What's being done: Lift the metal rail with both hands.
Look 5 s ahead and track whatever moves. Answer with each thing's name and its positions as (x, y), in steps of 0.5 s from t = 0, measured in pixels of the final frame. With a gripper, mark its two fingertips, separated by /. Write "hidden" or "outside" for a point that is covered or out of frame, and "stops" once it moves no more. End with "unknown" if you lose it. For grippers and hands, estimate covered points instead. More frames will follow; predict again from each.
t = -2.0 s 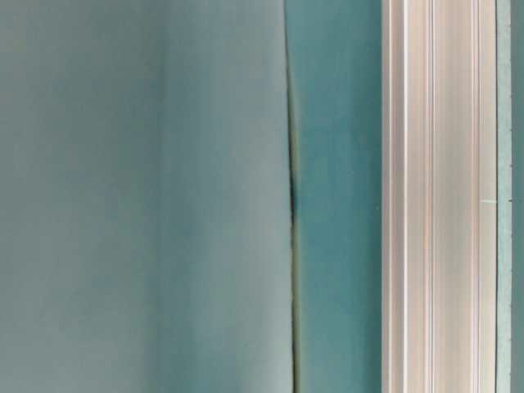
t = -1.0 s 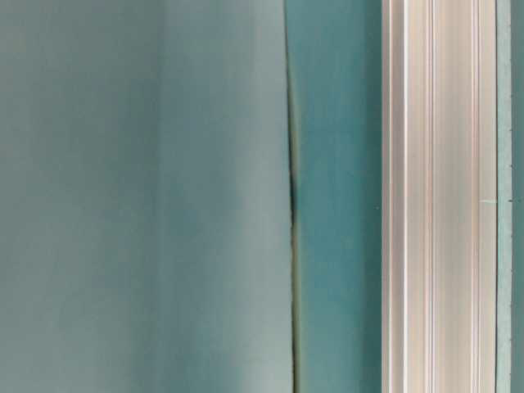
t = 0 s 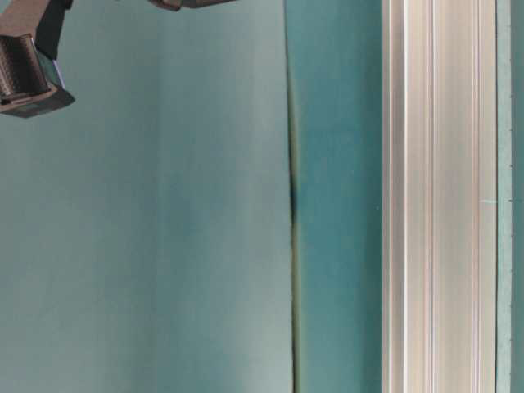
silver aluminium rail: (440, 201) (440, 201) (440, 201) (440, 201) (440, 201) (440, 201) (440, 201) (440, 201) (410, 202) (330, 204) (254, 204)
right gripper: outside (313, 2)/(316, 0) (330, 3)/(334, 0) (371, 3)/(384, 0) (415, 1)/(436, 0) (433, 6)/(456, 0) (438, 4)/(458, 0) (438, 2)/(452, 0) (408, 2)/(422, 0) (327, 2)/(341, 0) (252, 1)/(264, 0)
left gripper: outside outside outside outside (418, 382)/(439, 391) (434, 388)/(452, 391) (438, 391)/(452, 391) (438, 391)/(450, 391) (438, 391)/(450, 391) outside outside

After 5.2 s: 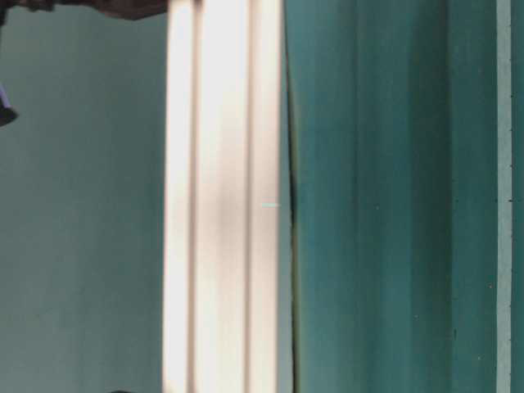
silver aluminium rail: (222, 203) (136, 205) (62, 205) (20, 201) (8, 199) hidden hidden (143, 192) (205, 194) (298, 201) (346, 203)
right gripper: (221, 0)/(233, 0) (135, 0)/(147, 0) (82, 0)/(94, 0) outside outside outside outside outside outside (292, 3)/(308, 0) (341, 5)/(358, 0)
left gripper: outside outside outside outside outside outside outside (147, 391)/(160, 391) (209, 391)/(221, 391) (302, 391)/(314, 391) (348, 391)/(360, 391)

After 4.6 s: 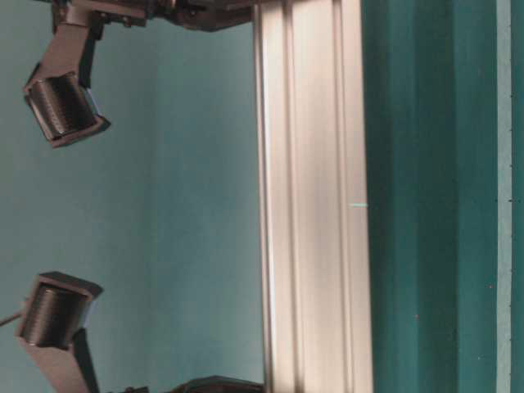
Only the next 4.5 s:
silver aluminium rail: (314, 204) (354, 202) (394, 201) (425, 200) (429, 200) (434, 200) (437, 201) stops
right gripper: (307, 4)/(323, 0) (350, 5)/(366, 0) (393, 5)/(409, 0) (425, 6)/(441, 0) (428, 5)/(444, 0) (431, 5)/(448, 0) (434, 4)/(450, 0) (433, 6)/(451, 0) (407, 18)/(437, 2) (313, 36)/(348, 13)
left gripper: (318, 391)/(330, 391) (355, 391)/(368, 391) (392, 391)/(405, 391) (421, 391)/(434, 391) (425, 391)/(438, 391) (429, 391)/(442, 391) (432, 391)/(445, 391) (432, 391)/(446, 391) (412, 389)/(431, 391) (316, 371)/(352, 391)

